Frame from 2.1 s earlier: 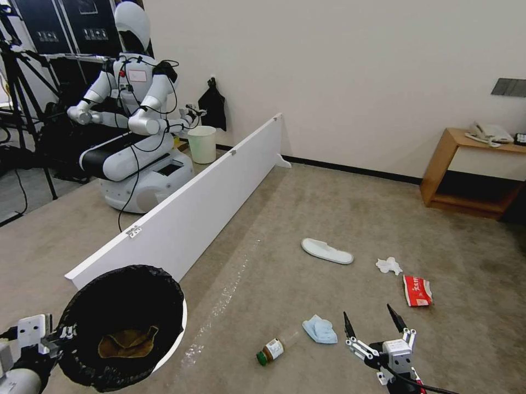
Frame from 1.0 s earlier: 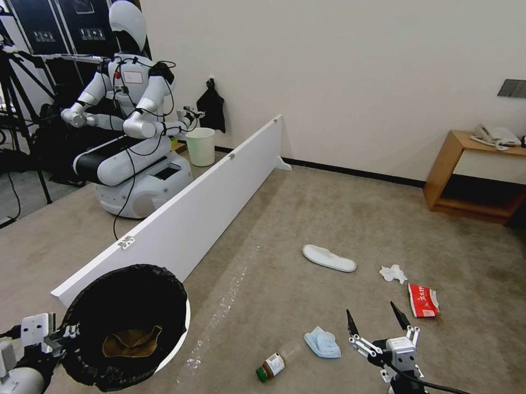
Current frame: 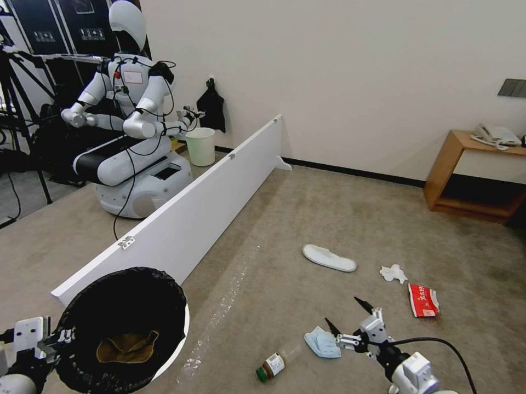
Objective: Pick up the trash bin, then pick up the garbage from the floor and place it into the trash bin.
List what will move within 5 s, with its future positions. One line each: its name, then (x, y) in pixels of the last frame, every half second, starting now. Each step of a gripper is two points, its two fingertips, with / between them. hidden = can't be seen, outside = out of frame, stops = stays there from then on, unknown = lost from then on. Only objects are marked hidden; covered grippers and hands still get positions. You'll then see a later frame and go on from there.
robot's right gripper: (360, 300)/(330, 319) (316, 306)/(299, 338) (297, 316)/(291, 354) (288, 343)/(286, 381) (288, 353)/(288, 391) (295, 349)/(296, 384) (295, 340)/(295, 374) (285, 327)/(285, 359) (276, 330)/(275, 363) (272, 339)/(272, 372) (277, 347)/(276, 381)

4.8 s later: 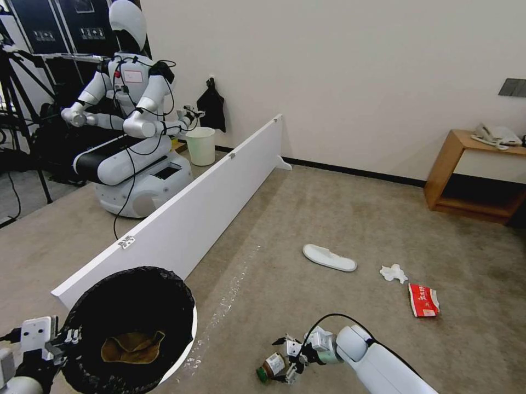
white trash bin with black liner: (129, 331) (129, 331) (130, 330) (130, 330) (130, 330) (136, 330) (145, 330) (156, 325) (166, 318) (171, 320) (169, 328)
coffee bottle with green cap: (279, 361) (279, 361) (279, 361) (279, 362) (279, 365) (282, 346) (287, 311) (287, 248) (287, 177) (194, 160) (130, 227)
robot's left gripper: (78, 322)/(80, 322) (78, 322)/(80, 321) (79, 321)/(81, 321) (79, 321)/(81, 321) (79, 320)/(81, 320) (79, 321)/(81, 321) (94, 319)/(96, 319) (107, 308)/(109, 308) (120, 299)/(121, 299) (126, 302)/(127, 301) (122, 308)/(124, 308)
robot's right gripper: (275, 345)/(274, 379) (278, 348)/(277, 382) (282, 347)/(281, 381) (280, 347)/(279, 380) (282, 358)/(282, 377) (282, 363)/(282, 374) (283, 322)/(280, 331) (305, 251)/(299, 259) (288, 190)/(282, 198) (198, 171)/(190, 182) (136, 236)/(126, 249)

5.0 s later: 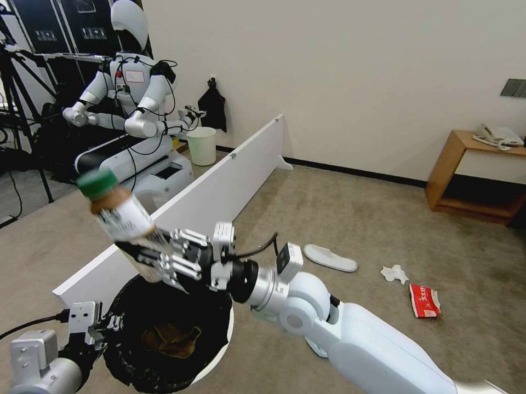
white trash bin with black liner: (169, 328) (170, 328) (171, 329) (170, 333) (168, 337) (166, 341) (164, 345) (162, 347) stops
coffee bottle with green cap: (130, 227) (157, 258) (168, 315) (171, 349) (169, 363) (168, 376) (167, 380) stops
crushed red soda can: hidden hidden hidden hidden hidden (406, 392) (406, 392) (406, 392) (402, 390) (383, 379) (359, 365)
robot's left gripper: (122, 308)/(124, 308) (124, 309)/(126, 309) (125, 309)/(126, 309) (126, 311)/(128, 311) (124, 314)/(125, 313) (121, 328)/(122, 328) (113, 339)/(115, 339) stops
robot's right gripper: (136, 236)/(126, 249) (165, 267)/(158, 280) (170, 273)/(156, 299) (172, 274)/(150, 322) (204, 224)/(181, 263) (338, 248)/(307, 259) (394, 303)/(354, 308) (393, 312)/(351, 314) (390, 317)/(349, 318) stops

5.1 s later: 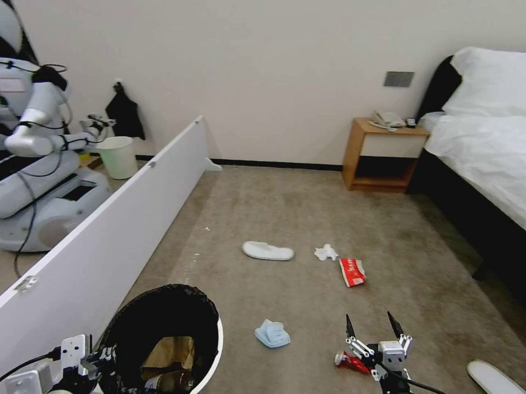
crushed red soda can: (353, 362) (342, 356) (330, 351) (318, 347) (306, 343) (295, 341) (293, 341) (293, 342) (294, 348) (294, 357) (295, 367)
robot's right gripper: (389, 317)/(348, 319) (387, 317)/(346, 320) (386, 318)/(345, 321) (383, 320)/(343, 322) (383, 320)/(342, 323) (382, 320)/(342, 323) (396, 327)/(354, 327) (412, 338)/(369, 335) (409, 338)/(366, 335) stops

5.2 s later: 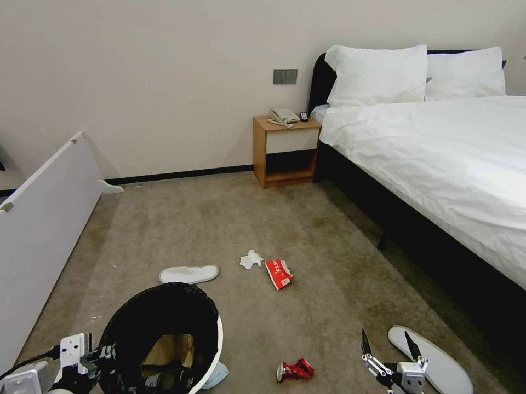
coffee bottle with green cap: (166, 381) (166, 380) (164, 379) (158, 381) stops
crushed red soda can: (295, 371) (296, 375) (296, 376) (296, 376) (296, 376) (296, 376) (296, 376) (296, 376) (296, 376) (298, 370) (301, 361)
robot's left gripper: (114, 340)/(115, 339) (114, 339)/(115, 339) (112, 338)/(113, 338) (106, 337)/(107, 337) (106, 339)/(107, 338) (104, 338)/(105, 338) stops
robot's right gripper: (406, 337)/(364, 335) (402, 338)/(360, 336) (391, 329)/(352, 335) (343, 322)/(321, 349) (314, 340)/(300, 376) (310, 353)/(298, 388) (313, 362)/outside (313, 361)/(301, 392) (307, 358)/(294, 386) (294, 365)/(286, 382) (300, 371)/(295, 383)

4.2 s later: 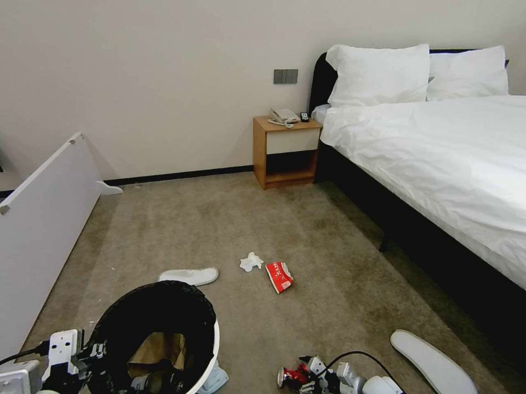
white trash bin with black liner: (153, 346) (154, 346) (155, 346) (157, 345) (157, 340) (154, 334) stops
coffee bottle with green cap: (154, 382) (155, 382) (156, 382) (158, 381) (158, 374) (156, 368) stops
crushed red soda can: (296, 376) (299, 367) (302, 357) (298, 314) (265, 237) (172, 221) (143, 270) (150, 296) (150, 332) (150, 346) (152, 349)
robot's left gripper: (104, 336)/(105, 336) (104, 335)/(105, 335) (104, 335)/(106, 334) (111, 333)/(112, 333) (111, 331)/(113, 331) (106, 323)/(108, 322) stops
robot's right gripper: (302, 360)/(290, 386) (295, 369)/(290, 381) (303, 367)/(297, 379) (302, 311)/(295, 322) (272, 246)/(263, 257) (170, 211)/(159, 226) (136, 270)/(125, 288) (159, 290)/(148, 310) (163, 283)/(139, 327) (170, 256)/(145, 297) (256, 222)/(229, 241)

